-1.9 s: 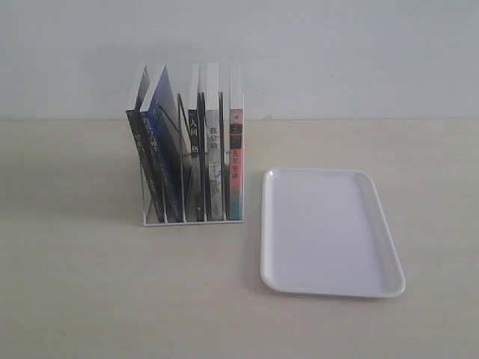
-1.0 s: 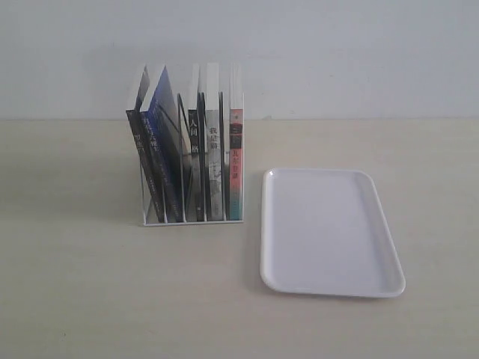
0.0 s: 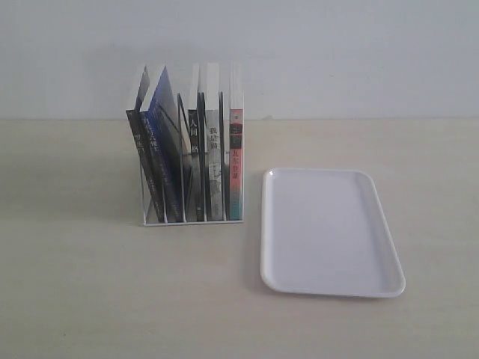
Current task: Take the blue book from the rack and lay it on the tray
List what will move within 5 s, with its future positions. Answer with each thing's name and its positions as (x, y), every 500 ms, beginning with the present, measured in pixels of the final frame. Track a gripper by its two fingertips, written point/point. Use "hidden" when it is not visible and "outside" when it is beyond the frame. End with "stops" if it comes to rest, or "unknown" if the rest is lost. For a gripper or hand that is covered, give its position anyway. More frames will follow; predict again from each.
robot's right gripper: outside outside outside outside outside outside outside outside (322, 37)/(322, 37) (269, 46)/(270, 46) (232, 73)/(262, 75)

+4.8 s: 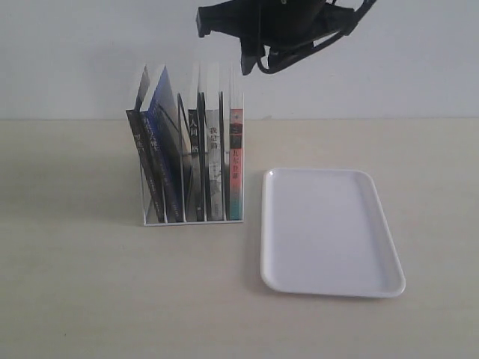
blue book: (164, 142) (164, 142) (164, 142) (164, 142) (165, 142) (165, 142) (169, 142) (174, 143) stops
red and teal book: (236, 142) (236, 142) (236, 142) (236, 142) (238, 142) (240, 142) (244, 141) (248, 132) (248, 117) (248, 110) (244, 120)
dark brown book: (145, 143) (145, 143) (145, 143) (145, 143) (146, 143) (146, 143) (152, 143) (155, 143) stops
robot's right gripper: (244, 69)/(272, 68) (227, 84)/(256, 86) (224, 93)/(252, 95) (225, 115)/(252, 117) (234, 119)/(248, 120) (236, 119)/(250, 119) (240, 114)/(254, 114) (243, 70)/(257, 71) (246, 66)/(260, 66) (245, 57)/(260, 57) (235, 78)/(248, 78)

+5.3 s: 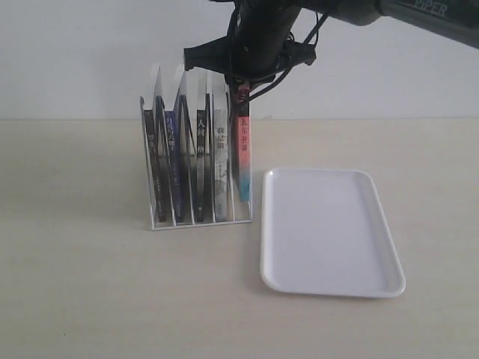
red and teal book: (242, 126) (243, 136) (243, 144) stops
dark brown book: (155, 144) (154, 144) (153, 144) (153, 144) (153, 144) (153, 144) (153, 144) (155, 144) (157, 143) (156, 90) (159, 89)
robot's right gripper: (233, 86)/(247, 86) (226, 54)/(264, 56) (180, 52)/(220, 59) (116, 50)/(160, 56) (99, 74)/(136, 79) (113, 68)/(146, 70) (113, 83)/(156, 85) (132, 107)/(152, 108) (143, 106)/(153, 106) (148, 31)/(158, 32) (151, 27)/(161, 28)

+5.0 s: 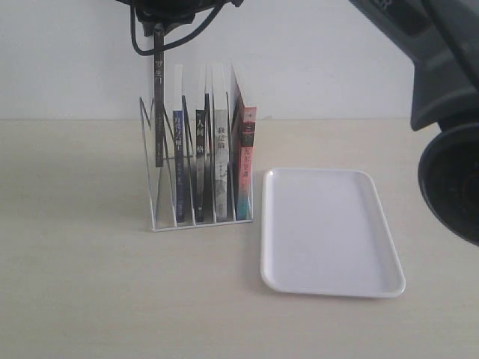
blue book: (179, 144) (179, 144) (180, 144) (180, 144) (180, 144) (180, 144) (180, 144) (180, 144) (180, 144) (181, 140) (185, 93)
dark brown book: (159, 89) (162, 95) (164, 120) (163, 145) (162, 147) (162, 147) (162, 147) (162, 147) (159, 147) stops
robot's right gripper: (151, 27)/(161, 28) (157, 34)/(168, 34) (158, 85)/(168, 85) (135, 93)/(172, 91) (156, 39)/(197, 38) (159, 61)/(191, 59) (161, 85)/(191, 82) (165, 86)/(196, 84) (160, 88)/(190, 87) (170, 110)/(179, 110) (175, 54)/(185, 54)

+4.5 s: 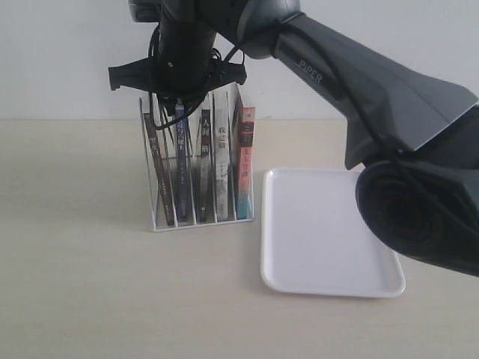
blue book: (181, 143) (185, 96) (189, 49) hidden hidden (448, 26) (461, 73) (422, 113) (362, 144) (318, 175) (313, 193)
robot's right gripper: (169, 110)/(179, 109) (174, 69)/(183, 69) outside outside outside outside outside (422, 115)/(424, 101) (328, 195)/(327, 183) (348, 177)/(348, 166) (323, 205)/(322, 195)

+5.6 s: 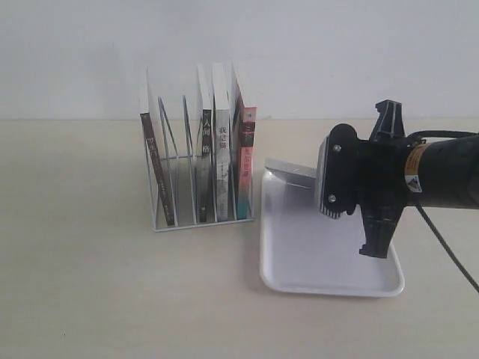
blue book: (318, 181) (316, 186) (323, 224) stops
robot's right gripper: (335, 187)/(337, 175) (332, 199)/(341, 161) (348, 167)/(377, 138) (372, 144)/(374, 143) (373, 142)/(374, 142) (387, 122)/(388, 122) outside outside outside outside outside

